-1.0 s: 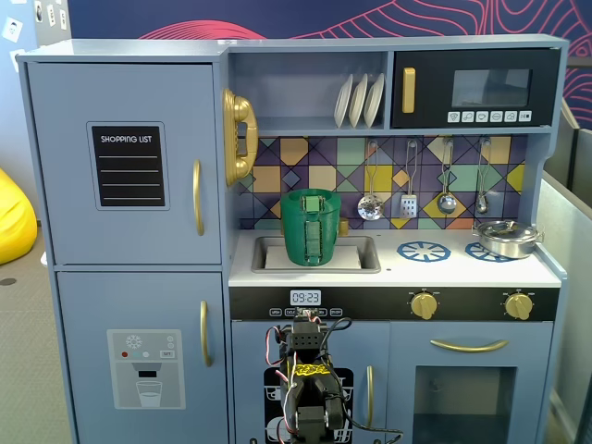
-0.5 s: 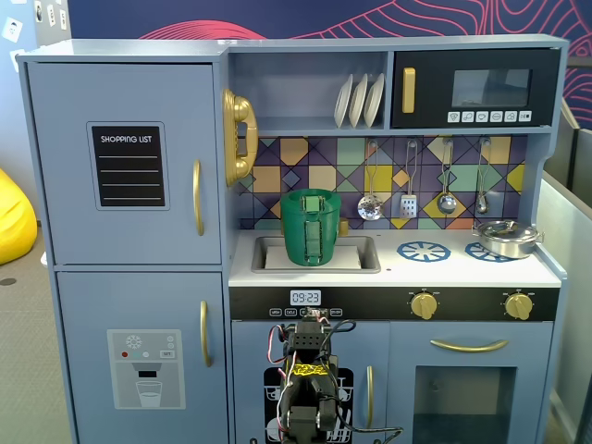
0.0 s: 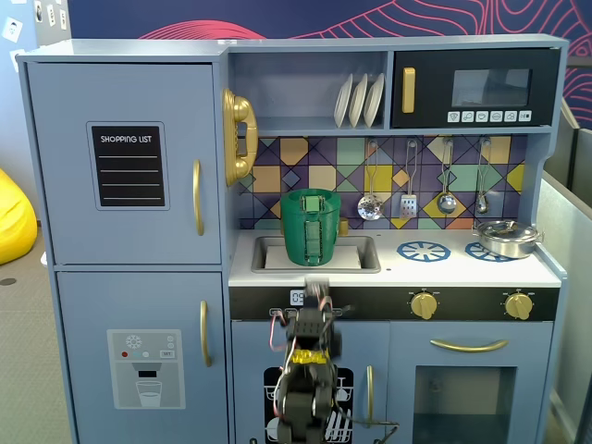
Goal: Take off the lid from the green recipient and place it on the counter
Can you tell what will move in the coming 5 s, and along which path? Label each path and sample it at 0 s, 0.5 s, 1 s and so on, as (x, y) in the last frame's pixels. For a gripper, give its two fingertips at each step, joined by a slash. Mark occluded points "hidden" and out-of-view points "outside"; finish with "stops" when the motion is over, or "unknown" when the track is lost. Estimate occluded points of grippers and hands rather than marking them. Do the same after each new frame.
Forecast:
green lid: (311, 200) (311, 200) (311, 200) (311, 200) (311, 200) (311, 200) (327, 183) (404, 198) (417, 232) (419, 254) (417, 259)
robot gripper: (313, 307)/(322, 307) (308, 268)/(324, 268) (304, 229)/(327, 229) (302, 205)/(327, 205) (303, 205)/(325, 205) (304, 204)/(322, 204) (318, 188)/(336, 189) (388, 201)/(404, 204) (399, 234)/(416, 237) (399, 255)/(421, 258) (374, 263)/(396, 267)

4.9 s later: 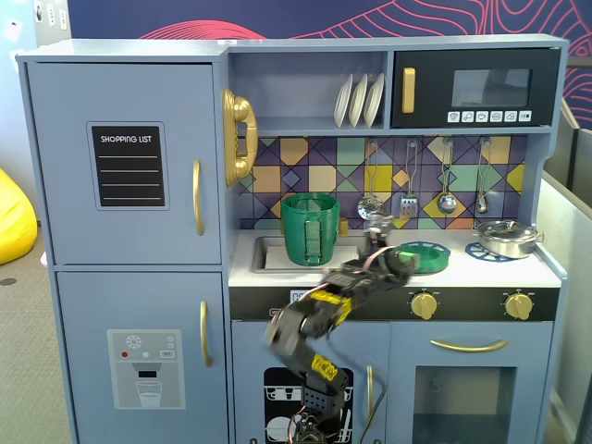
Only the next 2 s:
robot gripper: (383, 256)/(407, 261) (339, 289)/(352, 291) (307, 320)/(314, 320) (308, 332)/(314, 332) (309, 339)/(314, 339)

